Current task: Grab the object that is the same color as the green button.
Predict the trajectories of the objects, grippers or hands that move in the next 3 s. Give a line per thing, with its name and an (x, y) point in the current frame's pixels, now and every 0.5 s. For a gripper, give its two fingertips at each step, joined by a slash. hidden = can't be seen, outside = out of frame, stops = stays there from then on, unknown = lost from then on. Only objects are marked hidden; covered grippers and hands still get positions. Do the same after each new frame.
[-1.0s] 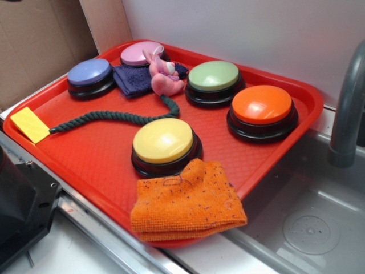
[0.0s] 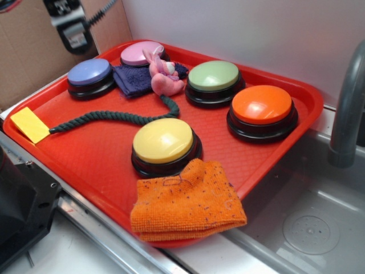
dark green rope: (123, 116) (123, 116) (123, 116) (123, 117) (125, 117) (117, 109) (100, 89)
pink plush bunny: (164, 76) (164, 76) (164, 76) (166, 76) (165, 78) (160, 80) (154, 85)
robot's right gripper: (82, 21)/(89, 43) (134, 67)/(127, 92) (152, 97)/(136, 125) (155, 108)/(140, 135) (155, 116)/(147, 131) (148, 118)/(144, 126) (115, 77)/(117, 82)

